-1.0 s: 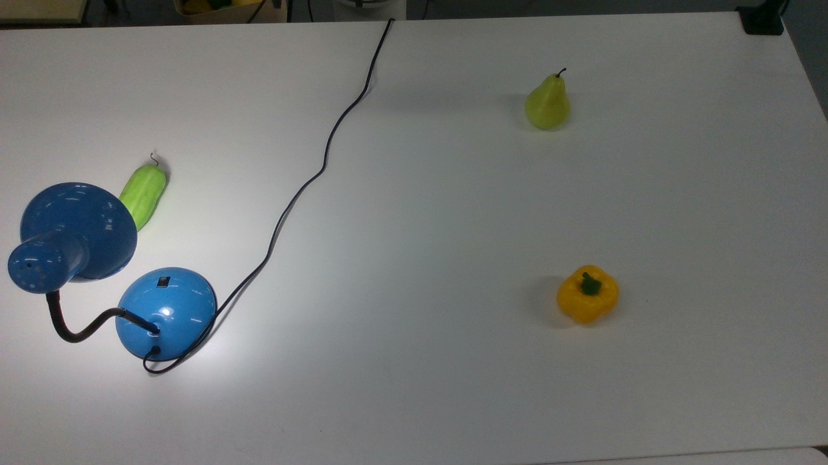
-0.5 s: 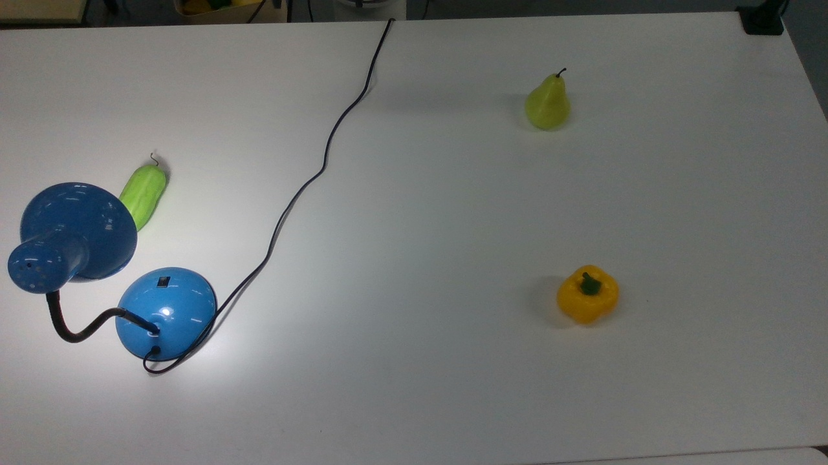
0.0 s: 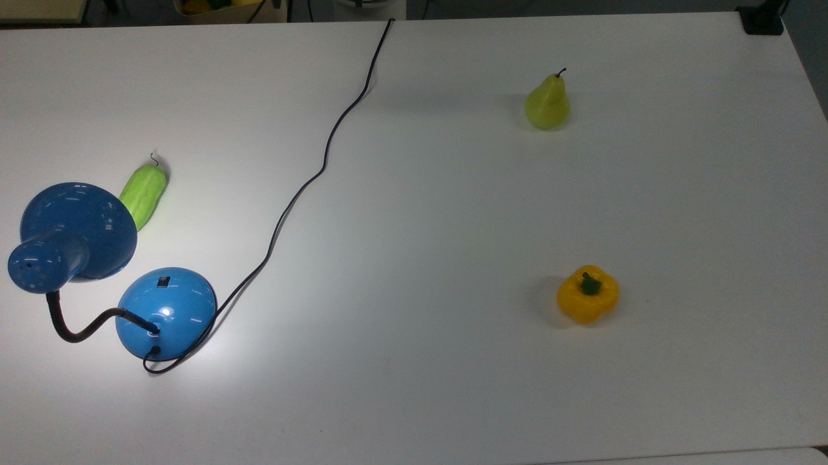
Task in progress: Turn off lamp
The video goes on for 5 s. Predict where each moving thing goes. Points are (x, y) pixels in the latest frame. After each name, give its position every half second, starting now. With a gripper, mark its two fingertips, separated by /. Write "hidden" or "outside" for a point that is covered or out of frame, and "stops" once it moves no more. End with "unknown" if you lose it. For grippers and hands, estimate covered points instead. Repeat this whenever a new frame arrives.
gripper: (279, 4)/(353, 3) (303, 13)/(335, 12) (321, 14)/(325, 14) (319, 27)/(320, 27) (287, 30)/(288, 30) (255, 66)/(255, 66) (226, 127)/(227, 127) (197, 177)/(197, 178) (169, 215)/(169, 215) (143, 245)/(143, 245) (154, 273)/(155, 274)

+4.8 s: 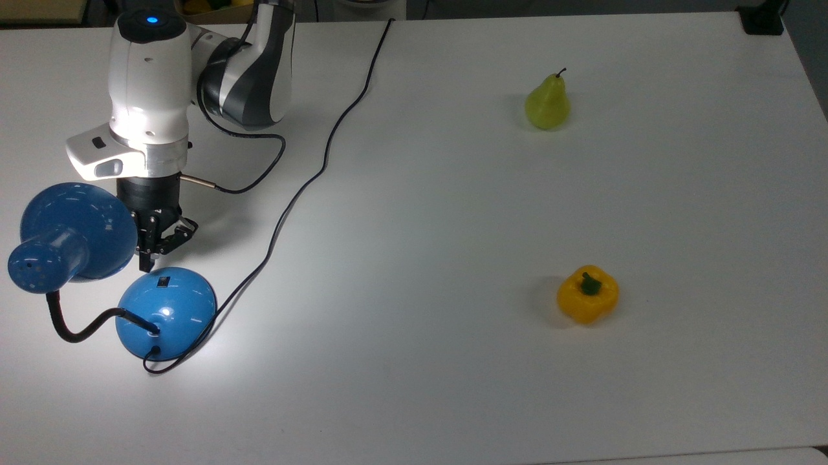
gripper: (147, 266)/(147, 266) (165, 283)/(165, 283) (162, 282)/(163, 282) (161, 281)/(161, 281) (164, 273)/(164, 273) (179, 247)/(180, 247) (199, 168)/(218, 172) (186, 60)/(245, 70) outside outside (281, 30)/(352, 34)

